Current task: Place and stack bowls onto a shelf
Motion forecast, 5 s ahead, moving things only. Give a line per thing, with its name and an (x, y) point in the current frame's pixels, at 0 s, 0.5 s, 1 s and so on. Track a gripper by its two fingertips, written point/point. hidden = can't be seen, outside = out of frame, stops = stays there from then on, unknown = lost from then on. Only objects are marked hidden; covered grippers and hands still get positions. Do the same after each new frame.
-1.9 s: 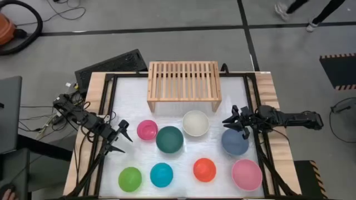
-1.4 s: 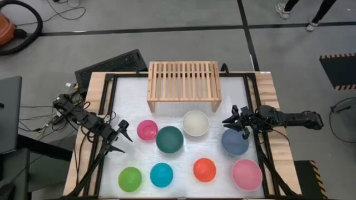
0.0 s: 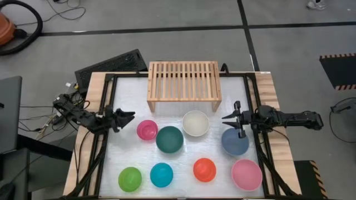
robot's left gripper: (135, 113)/(134, 117) (133, 108)/(133, 111) (126, 102)/(122, 103) (118, 87)/(116, 91) (122, 92)/(123, 96) (123, 93)/(124, 97) (123, 93)/(125, 97) (134, 108)/(139, 114) (133, 115)/(140, 122) (139, 119)/(145, 127) (141, 125)/(144, 128)
robot's right gripper: (222, 122)/(221, 118) (222, 122)/(221, 119) (237, 103)/(235, 100) (238, 106)/(239, 103) (240, 126)/(243, 118) (235, 132)/(238, 124) (237, 131)/(238, 129) (234, 134)/(236, 129) (226, 130)/(229, 123) (220, 123)/(223, 116) (220, 123)/(223, 115)

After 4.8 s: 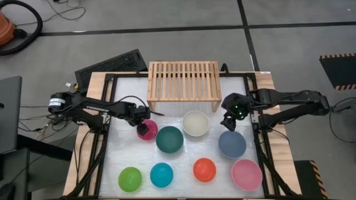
small magenta bowl: (147, 130) (148, 131) (147, 127) (149, 101) (152, 80) (158, 79) (160, 81) (161, 84) (167, 72) (167, 70) (165, 73)
robot's left gripper: (139, 122)/(144, 129) (143, 126)/(143, 126) (140, 123)/(140, 123) (141, 97)/(141, 97) (143, 73)/(143, 73) (148, 72)/(148, 72) (150, 73)/(151, 73) (141, 67)/(148, 75) (127, 62)/(136, 70) (128, 64)/(136, 72) (131, 67)/(139, 74)
robot's right gripper: (220, 123)/(223, 116) (216, 118)/(220, 111) (198, 114)/(203, 107) (179, 93)/(184, 85) (165, 81)/(172, 71) (165, 80)/(171, 72) (170, 77)/(170, 77) (170, 76)/(170, 76) (170, 66)/(170, 66) (174, 65)/(174, 65) (169, 73)/(169, 72)

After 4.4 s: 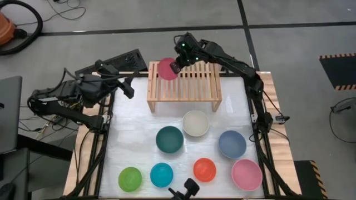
small magenta bowl: (168, 69) (165, 72) (162, 76) stops
lime green bowl: (130, 179) (130, 179) (130, 179) (130, 179) (130, 179) (130, 179) (130, 179) (130, 176) (130, 172) (139, 132) (143, 94)
robot's left gripper: (127, 64)/(136, 71) (131, 67)/(139, 74) (130, 67)/(139, 74) (132, 118)/(134, 127) (132, 162)/(132, 171) (124, 167)/(125, 177) (119, 172)/(124, 180) (118, 175)/(122, 179) (121, 171)/(121, 171) (132, 130)/(132, 130) (135, 92)/(135, 92)
robot's right gripper: (174, 64)/(174, 64) (169, 72)/(169, 72) (167, 73)/(170, 69) (182, 63)/(186, 57) (188, 68)/(192, 62) (189, 70)/(194, 63) (190, 70)/(194, 64) (191, 71)/(195, 65) (192, 72)/(196, 65) (190, 73)/(195, 66) (181, 77)/(184, 70)

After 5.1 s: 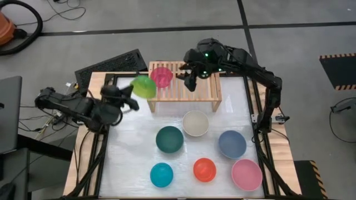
lime green bowl: (144, 87) (150, 75) (156, 63) (158, 63) (158, 70) (158, 68) (160, 70) (161, 73) (162, 70) (161, 73) (162, 74)
robot's left gripper: (133, 83)/(133, 83) (134, 60)/(134, 60) (144, 59)/(144, 59) (147, 59)/(147, 59) (142, 60)/(147, 64) (122, 54)/(130, 61) (123, 58)/(130, 65) stops
robot's right gripper: (175, 77)/(178, 69) (162, 66)/(168, 57) (162, 64)/(168, 58) (167, 61)/(168, 60) (165, 68)/(165, 68) (166, 57)/(166, 57) (166, 69)/(166, 69) (168, 66)/(168, 66) (169, 65)/(169, 65) (168, 69)/(168, 69) (168, 70)/(170, 69)

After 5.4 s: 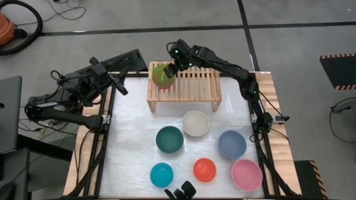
small magenta bowl: (164, 79) (164, 79) (164, 79) (164, 80) (163, 81) (163, 81) (163, 81) (163, 78) (162, 76) (162, 75) (162, 72)
robot's right gripper: (168, 69)/(173, 66) (164, 62)/(166, 60) (163, 66)/(163, 66) (159, 64)/(159, 64) (161, 62)/(161, 62) (173, 100)/(173, 100) (169, 92)/(169, 92) (165, 87)/(165, 87) (163, 79)/(163, 79) (164, 85)/(164, 85) (162, 80)/(162, 80)

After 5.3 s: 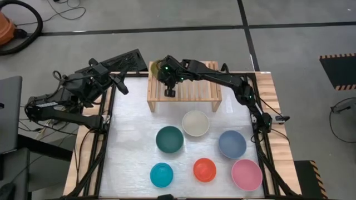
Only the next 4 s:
orange bowl: (205, 170) (205, 170) (205, 170) (205, 170) (205, 170) (205, 170) (203, 169) (199, 162) (189, 132)
robot's left gripper: (122, 59)/(129, 65) (122, 59)/(129, 65) (133, 66)/(138, 72) (143, 79)/(146, 87) (144, 85)/(146, 93) (144, 89)/(145, 97) (144, 89)/(145, 96) (141, 85)/(143, 91) (143, 63)/(148, 69)
robot's right gripper: (163, 81)/(163, 81) (167, 84)/(167, 84) (189, 88)/(189, 87) (211, 110)/(212, 105) (208, 152)/(210, 145) (203, 162)/(205, 155) (203, 161)/(203, 157) (203, 157)/(203, 156) (190, 115)/(190, 115)

